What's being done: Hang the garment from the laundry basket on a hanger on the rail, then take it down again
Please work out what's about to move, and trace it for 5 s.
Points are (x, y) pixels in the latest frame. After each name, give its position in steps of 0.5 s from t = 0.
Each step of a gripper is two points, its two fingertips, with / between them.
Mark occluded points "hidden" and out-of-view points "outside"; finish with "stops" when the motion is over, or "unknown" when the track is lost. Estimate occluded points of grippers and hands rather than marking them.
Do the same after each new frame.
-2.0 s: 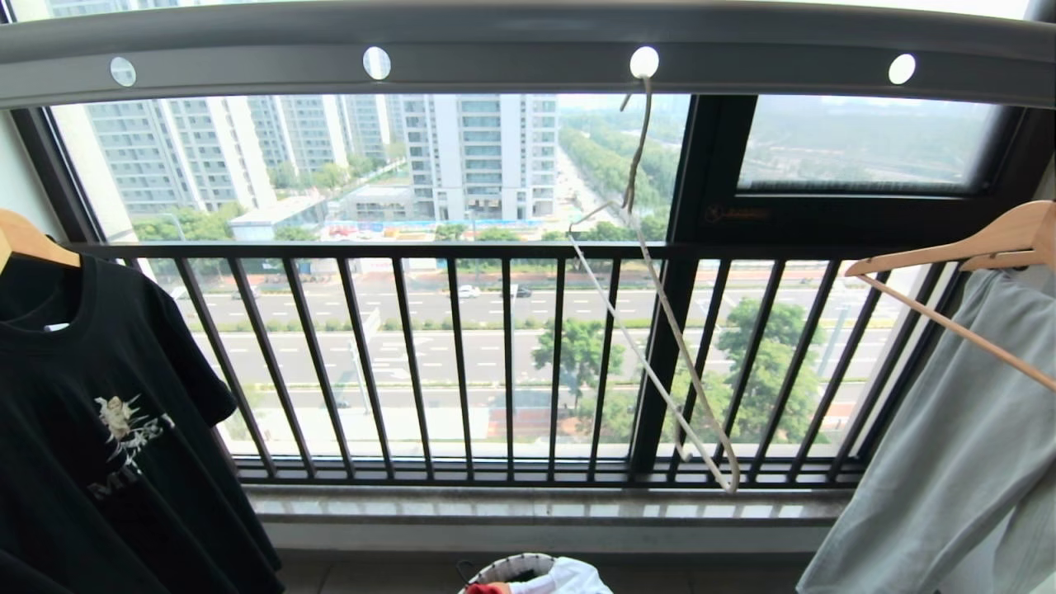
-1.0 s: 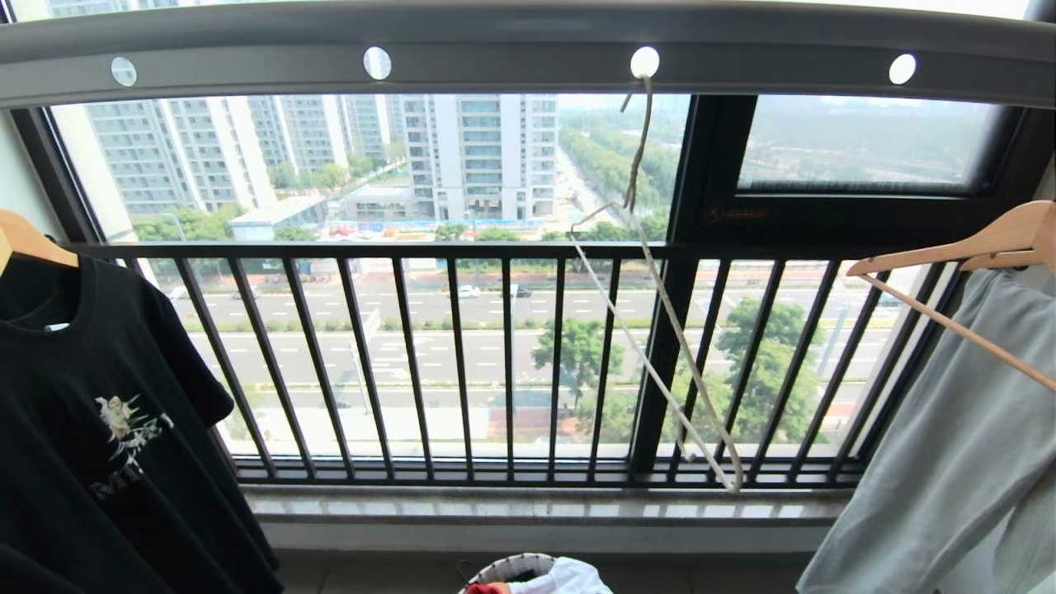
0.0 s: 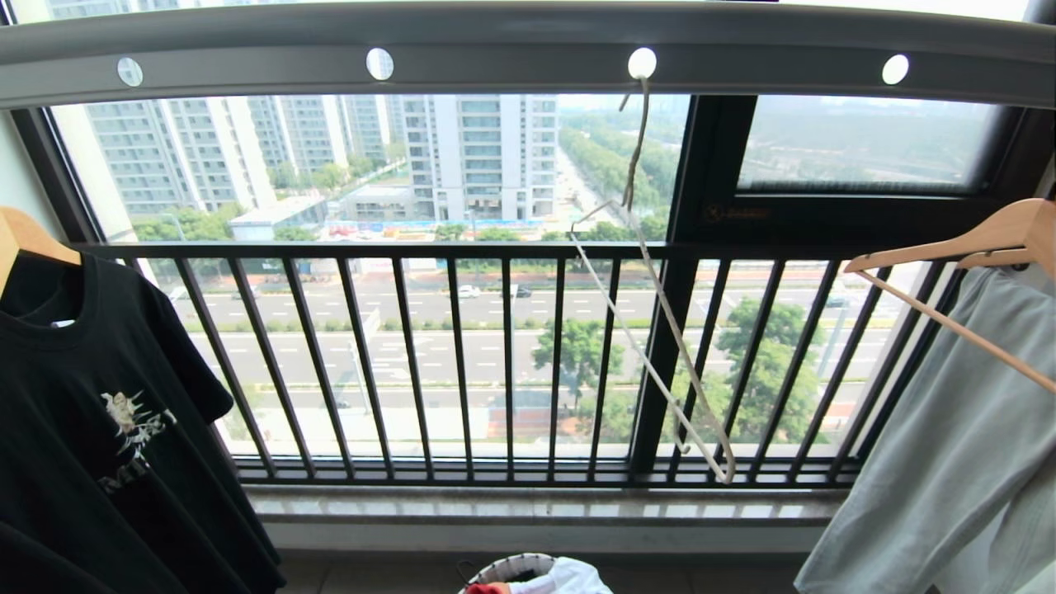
white wire hanger: (648, 294) (648, 294) (648, 294) (648, 294) (648, 294) (640, 276) (647, 261) (663, 247) (679, 254) (691, 251) (700, 241)
robot's right gripper: outside outside (949, 290)/(941, 303) (662, 273)/(755, 271) (605, 271)/(711, 255) (593, 272)/(695, 248) (619, 263)/(676, 249) (648, 247)/(653, 246) (656, 261)/(661, 260) (664, 248)/(670, 247) (673, 232)/(679, 231)

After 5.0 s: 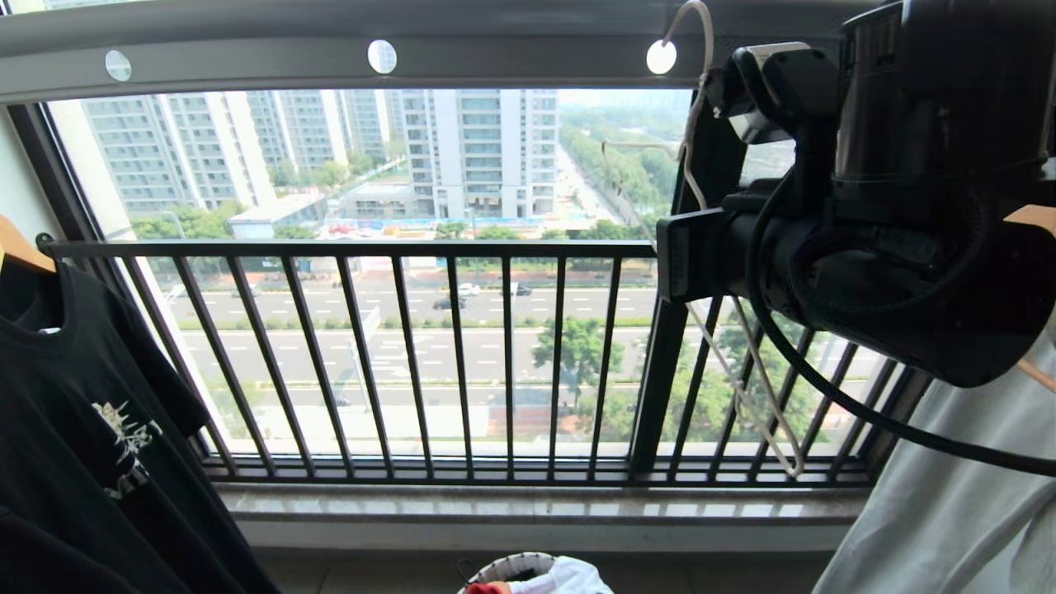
white wire hanger: (700, 241) (728, 210) (764, 264) (728, 403) (675, 449) (667, 449) (667, 449) (670, 446) (679, 440) stops
robot's right gripper: (673, 232)/(679, 231) (694, 205)/(699, 204) (733, 257)/(739, 256) (748, 416)/(750, 412) (700, 481)/(701, 476) (687, 461)/(689, 457) (688, 460)/(690, 456) (691, 457)/(693, 453) (699, 452)/(701, 448) stops

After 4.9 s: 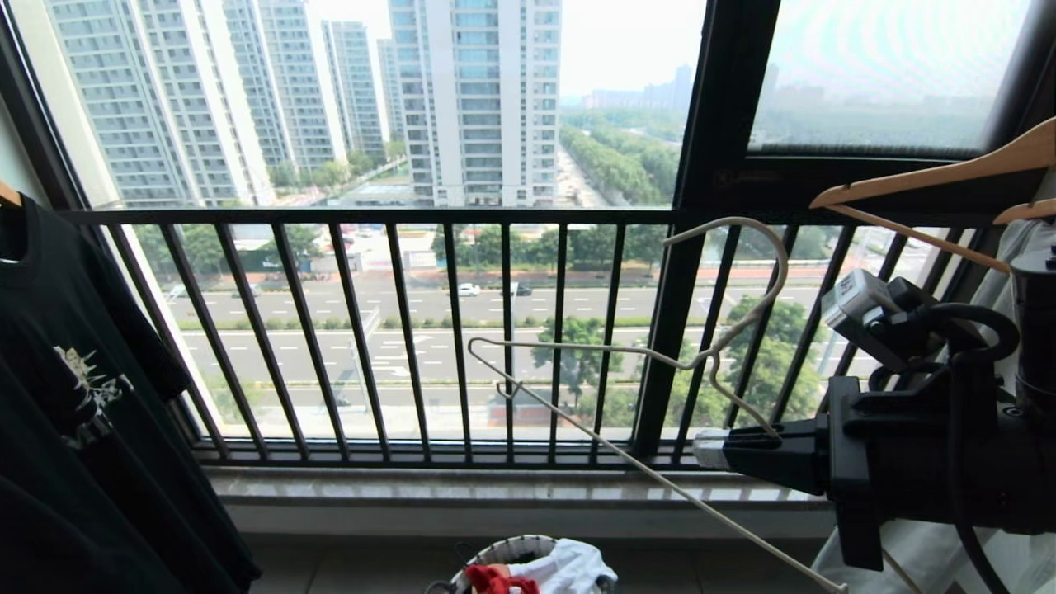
white wire hanger: (685, 439) (685, 439) (683, 449) (681, 451) (680, 452) (680, 452) (681, 451) (685, 437) (690, 423) stops
red T-shirt: (495, 592) (495, 592) (495, 587) (493, 570) (491, 553) (490, 540) (490, 535) (490, 533) (489, 530) (488, 522) (486, 513)

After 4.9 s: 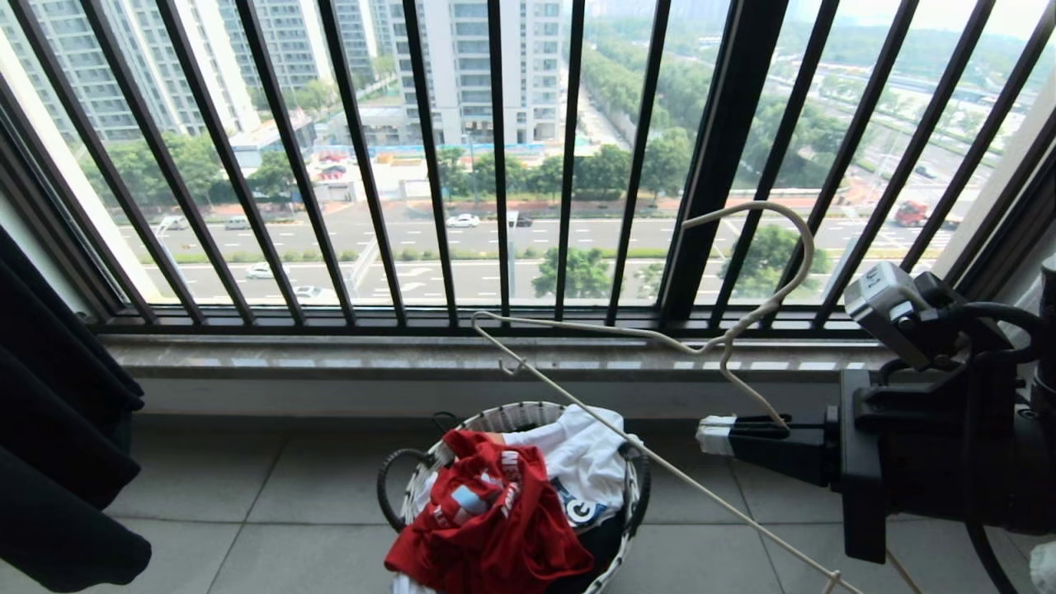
white wire hanger: (696, 421) (698, 420) (704, 412) (706, 409) (714, 397) (725, 381) (747, 339) (757, 323) (762, 315) stops
red T-shirt: (487, 516) (486, 505) (483, 496) stops
robot's left gripper: outside outside outside outside outside outside (106, 488)/(109, 490) (390, 466)/(393, 468) (478, 492)/(510, 514) (506, 482)/(566, 523) (508, 482)/(546, 507)
robot's right gripper: (705, 441)/(706, 437) (705, 440)/(707, 436) (709, 434)/(710, 430) (711, 433)/(713, 429) (713, 421)/(715, 417) (715, 412)/(717, 408) (729, 365)/(731, 362) (742, 337)/(744, 335) stops

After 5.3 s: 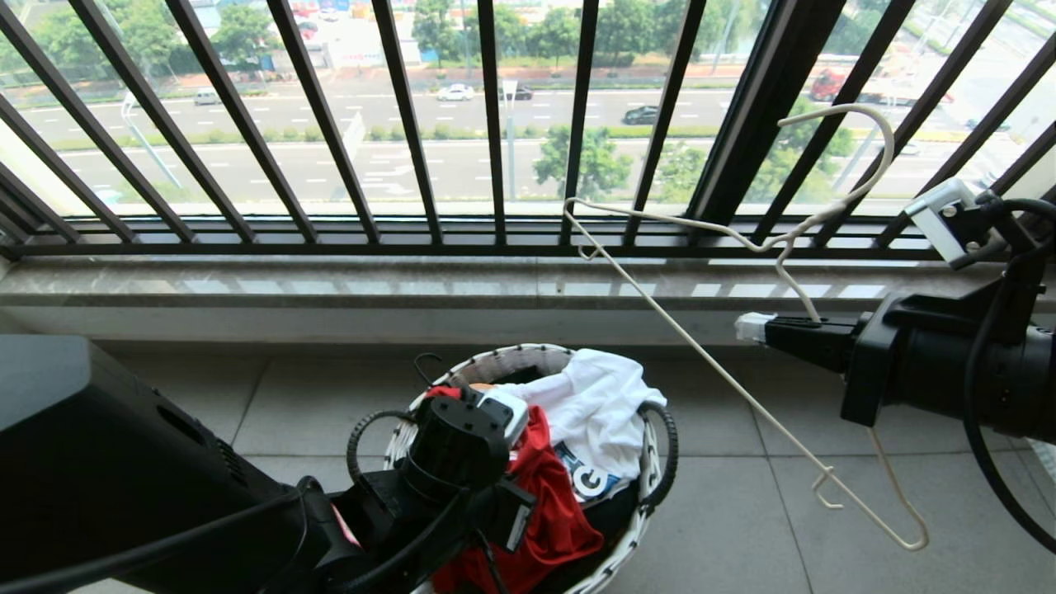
white wire hanger: (762, 315) (766, 309) (771, 303) (773, 300) (775, 298) (779, 294) (787, 288) stops
red T-shirt: (480, 490) (474, 497) (449, 502) (438, 506) stops
robot's left gripper: (518, 475)/(521, 476) (458, 459)/(461, 461) (351, 508)/(354, 511) (349, 534)/(351, 537) (340, 510)/(377, 549) (365, 490)/(424, 563) (441, 447)/(476, 542) (486, 429)/(514, 520) (465, 432)/(490, 518) (443, 418)/(470, 502) (445, 426)/(466, 492)
robot's right gripper: (743, 332)/(746, 330) (748, 326)/(750, 324) (751, 319)/(753, 318) (754, 316)/(757, 314) (757, 314)/(759, 312) (761, 310)/(764, 309) (772, 300)/(775, 299) stops

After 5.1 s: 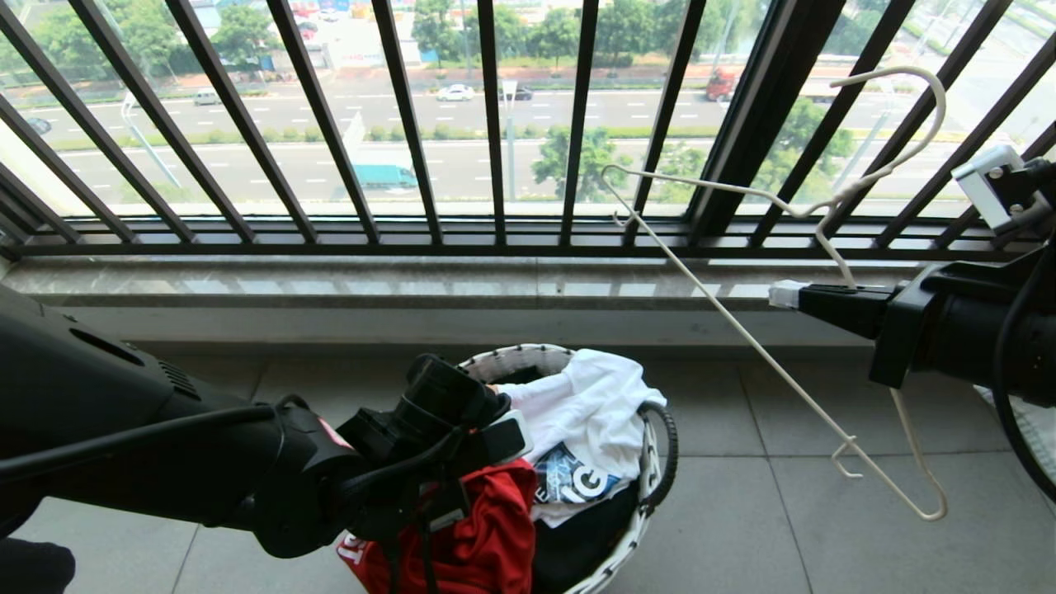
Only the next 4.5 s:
red T-shirt: (439, 508) (446, 495) (452, 481) (457, 455) (453, 460) (452, 482) (451, 489) stops
robot's left gripper: (446, 429)/(465, 487) (458, 443)/(460, 446) (474, 377)/(476, 379) (460, 328)/(463, 331) (427, 322)/(431, 325) (380, 412)/(383, 415) (379, 442)/(382, 444) (363, 479)/(366, 483) (354, 461)/(389, 516) (410, 426)/(455, 495)

